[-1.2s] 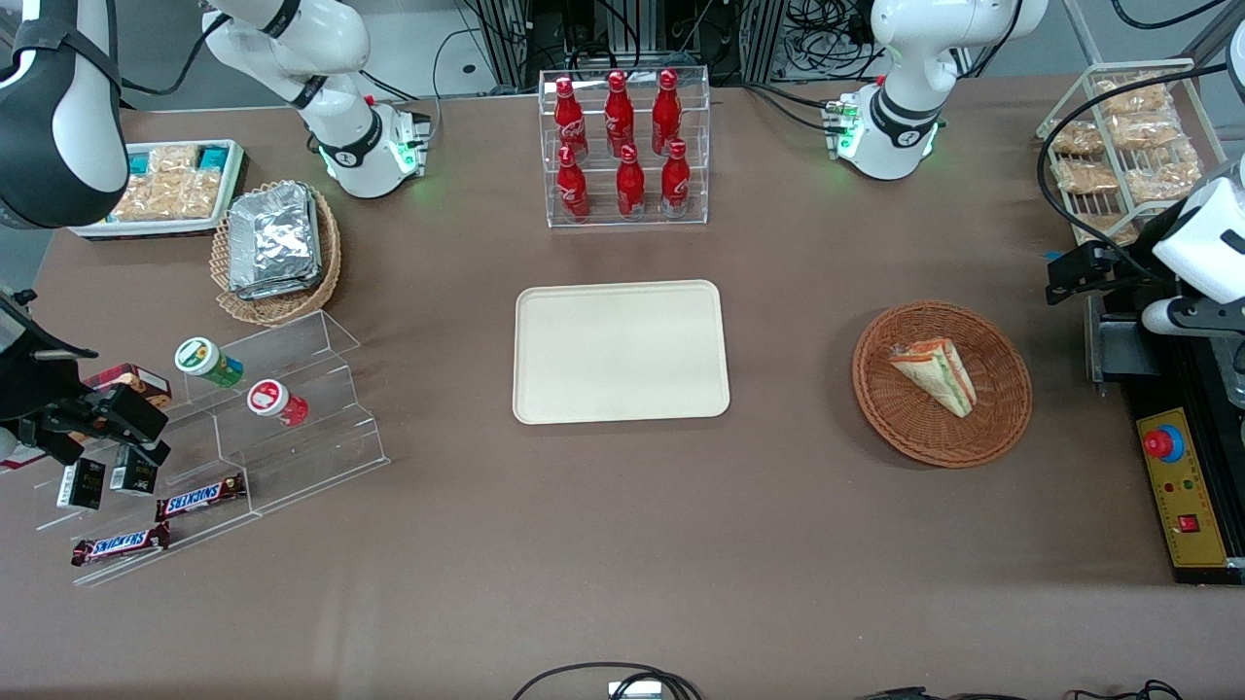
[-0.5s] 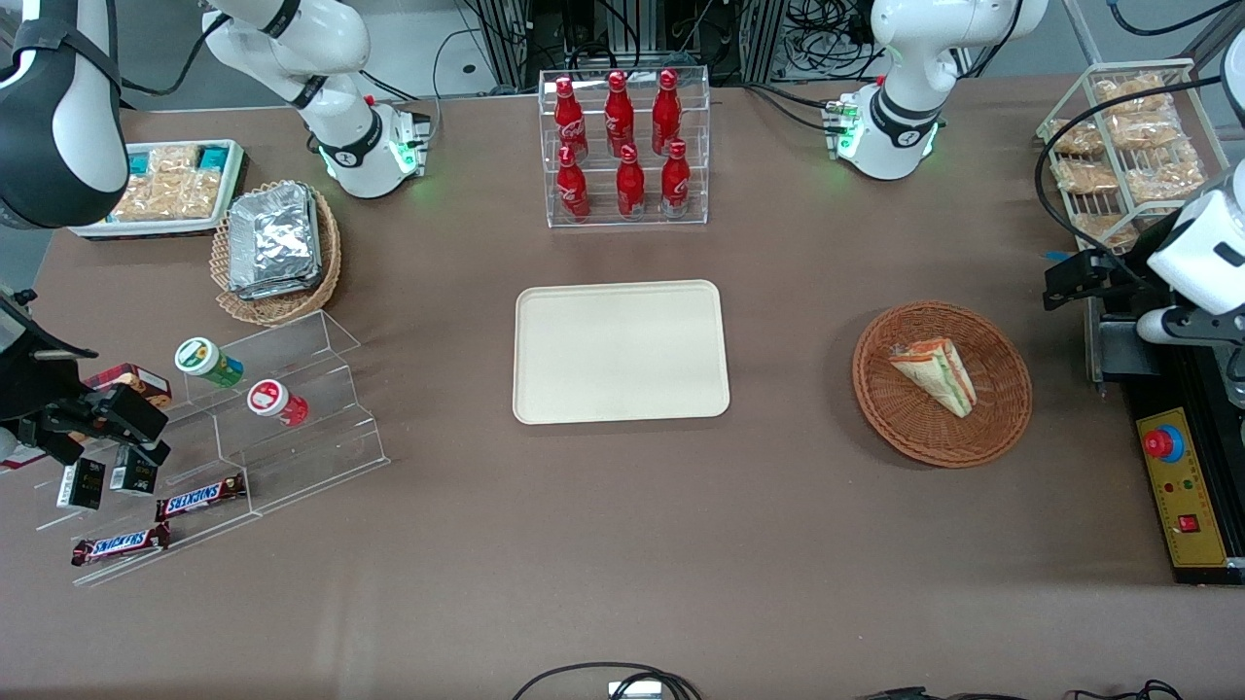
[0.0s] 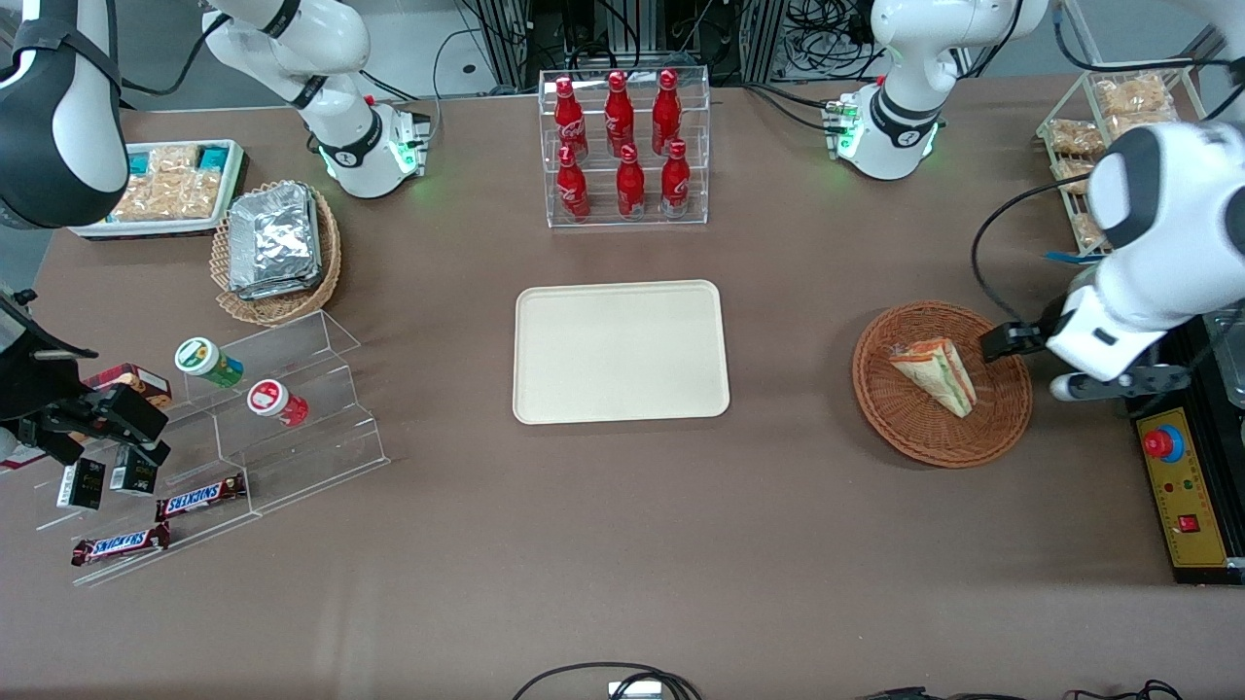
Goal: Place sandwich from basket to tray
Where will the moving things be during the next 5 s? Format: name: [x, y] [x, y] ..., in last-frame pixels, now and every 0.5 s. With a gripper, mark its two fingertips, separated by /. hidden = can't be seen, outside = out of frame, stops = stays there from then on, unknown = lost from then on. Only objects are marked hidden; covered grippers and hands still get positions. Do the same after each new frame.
wrapped triangular sandwich: [938, 373] [938, 373] [938, 373] [939, 373] [941, 372] [929, 371] [845, 366] [762, 361] [695, 358] [682, 358] [679, 353]
gripper: [989, 356]/[1054, 349] [951, 363]/[1002, 342] [934, 368]/[977, 342] [918, 377]/[957, 349] [921, 376]/[939, 361] [934, 366]/[945, 357] [871, 358]/[883, 354] [756, 339]/[769, 339] [684, 331]/[696, 332] [673, 336]/[684, 337] [669, 333]/[684, 335]

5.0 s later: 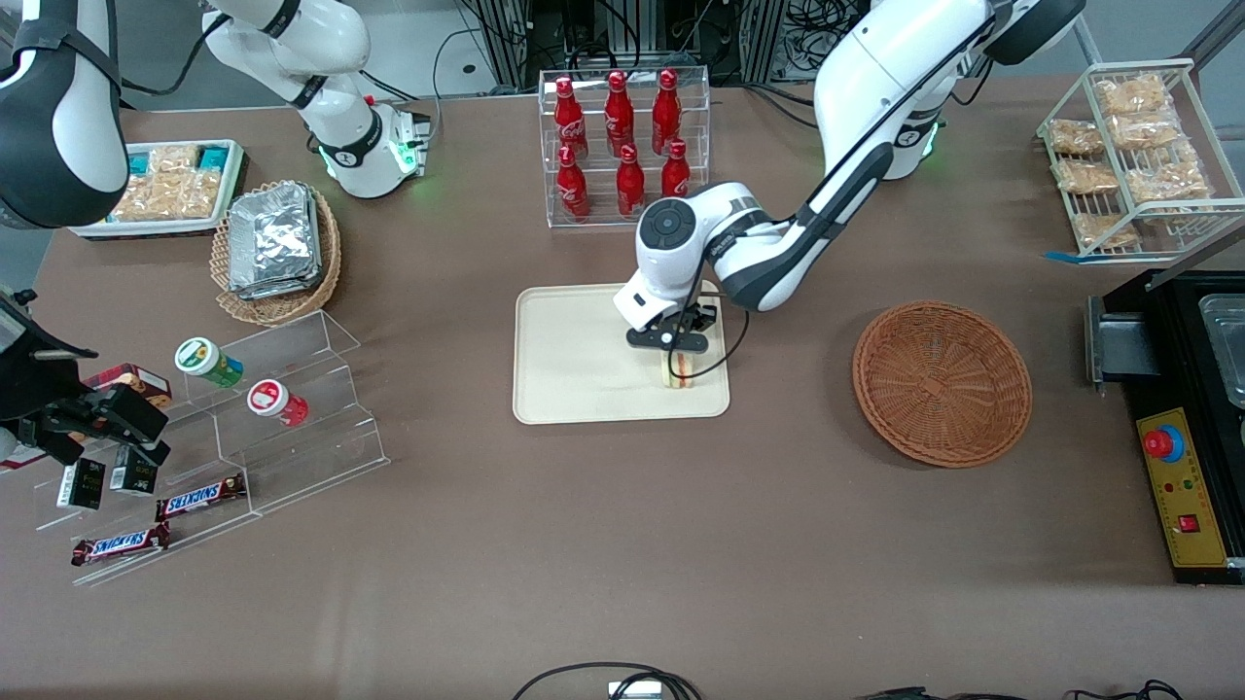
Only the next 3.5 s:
gripper: [666, 332]/[684, 333] [648, 327]/[696, 331] [667, 365]/[720, 363] [730, 406]/[787, 390] [788, 422]/[847, 398] [859, 414]/[923, 389] [985, 341]/[1063, 329] [1023, 282]/[1107, 287]

